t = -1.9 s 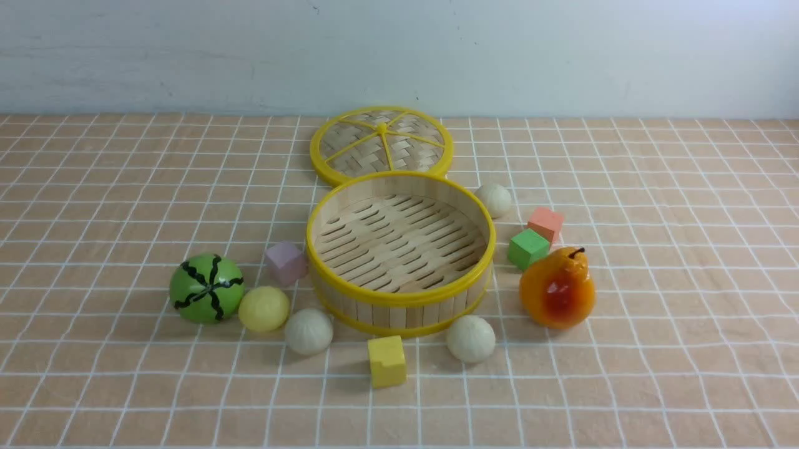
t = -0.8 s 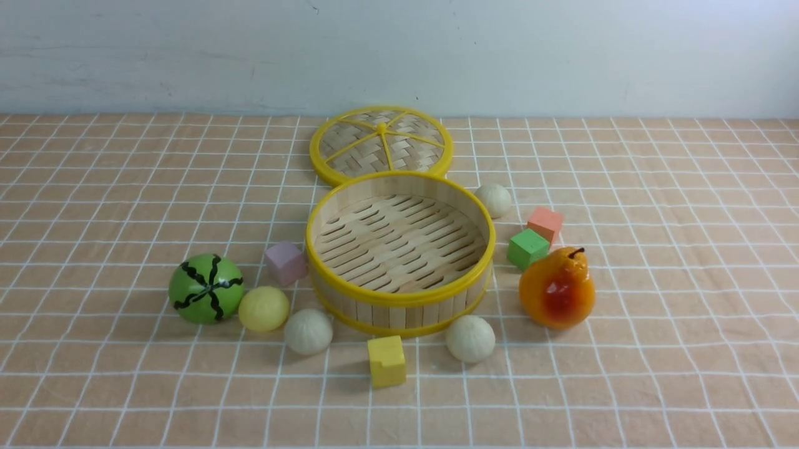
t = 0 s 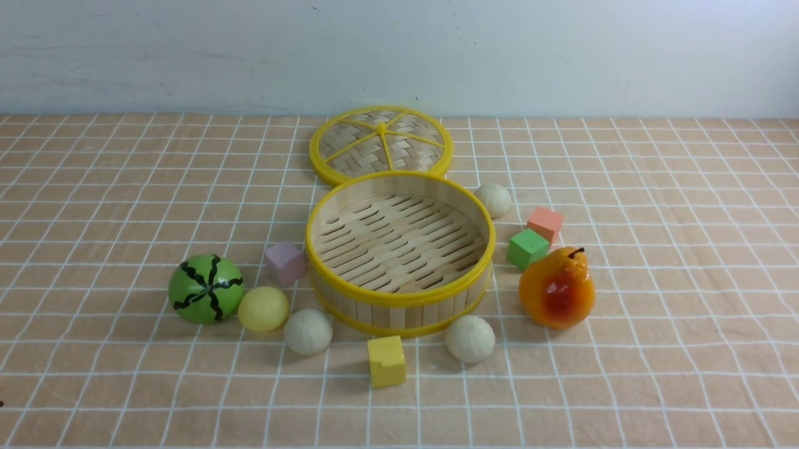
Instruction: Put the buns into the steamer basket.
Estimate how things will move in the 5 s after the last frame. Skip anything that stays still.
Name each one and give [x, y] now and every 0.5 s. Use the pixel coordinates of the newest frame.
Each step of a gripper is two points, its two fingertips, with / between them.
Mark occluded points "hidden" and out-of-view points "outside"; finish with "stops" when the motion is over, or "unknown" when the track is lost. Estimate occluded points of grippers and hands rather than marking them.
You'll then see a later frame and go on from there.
yellow bun: [263, 309] [263, 309] [263, 309] [263, 309] [263, 309] [263, 311] [289, 304] [333, 292] [377, 279] [395, 274] [395, 274]
green toy watermelon: [207, 288] [207, 288] [207, 288] [207, 288] [206, 289] [201, 289] [205, 292] [217, 299] [229, 306] [238, 303] [240, 303]
robot's left gripper: outside outside [202, 366]/[202, 366] [277, 298]/[277, 298] [255, 278]/[272, 281] [256, 293]/[278, 297] [268, 276]/[268, 276] [403, 244]/[405, 244] [376, 199]/[420, 208] [306, 322]/[311, 323] [292, 296]/[319, 302]

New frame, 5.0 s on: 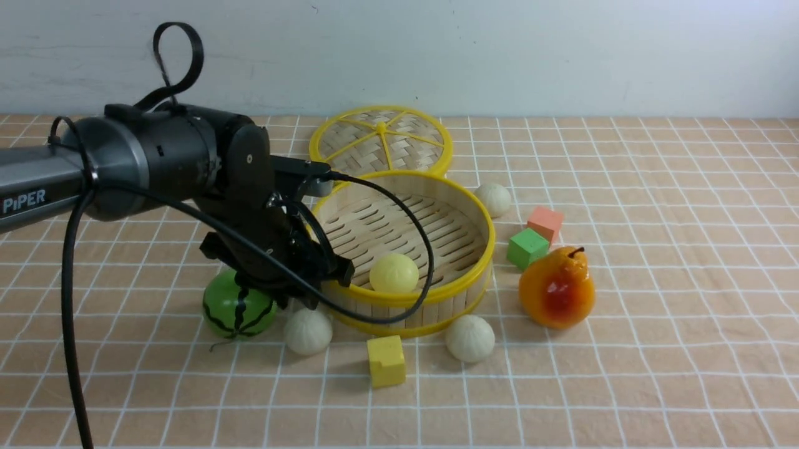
white bun: [308, 332] [309, 333] [315, 316] [344, 230] [347, 239] stops
robot's left gripper: [292, 296]/[319, 302] [303, 307]/[328, 315] [309, 327]/[310, 327] [358, 192]/[358, 192] [346, 217]/[378, 222] [319, 140]/[319, 140] [90, 324]/[90, 324] [77, 432]/[77, 432] stops
robot's right gripper: outside outside outside outside outside outside outside outside [729, 356]/[731, 356] [505, 350]/[517, 343] [457, 329]/[487, 314]

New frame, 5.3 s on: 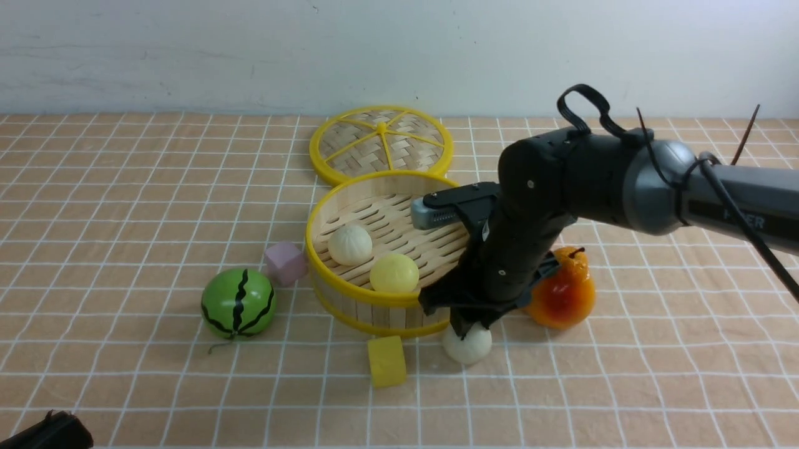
white bun: [467, 340] [468, 343] [467, 261] [453, 257] stops
white bun: hidden hidden hidden hidden [493, 201] [493, 201] [493, 201] [493, 201] [494, 195] [487, 179] [438, 191]
robot's right gripper: [454, 327]/[478, 318] [464, 331]/[468, 329] [468, 244]/[470, 243] [446, 251]/[455, 250] [456, 164]/[500, 156] [490, 180]/[514, 181] [480, 172]/[503, 174] [485, 182]/[506, 184] [492, 189]/[495, 189] [501, 154]/[502, 154] [434, 168]/[436, 168]

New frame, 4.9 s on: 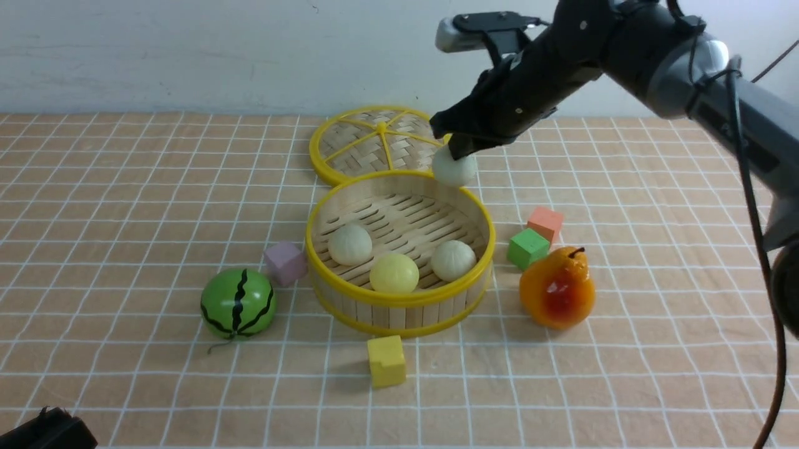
white bun: [454, 166] [426, 216] [426, 226] stops
robot's left gripper: [68, 425]/[82, 434] [68, 425]/[83, 434] [67, 425]/[84, 435] [66, 424]/[84, 435] [66, 424]/[85, 435] [66, 424]/[85, 435] [66, 424]/[85, 435] [65, 424]/[85, 436] [33, 395]/[58, 406] outside outside
robot's right gripper: [458, 147]/[459, 146] [420, 208]/[436, 205] [501, 104]/[520, 103] [732, 110]/[732, 110] outside outside outside stops

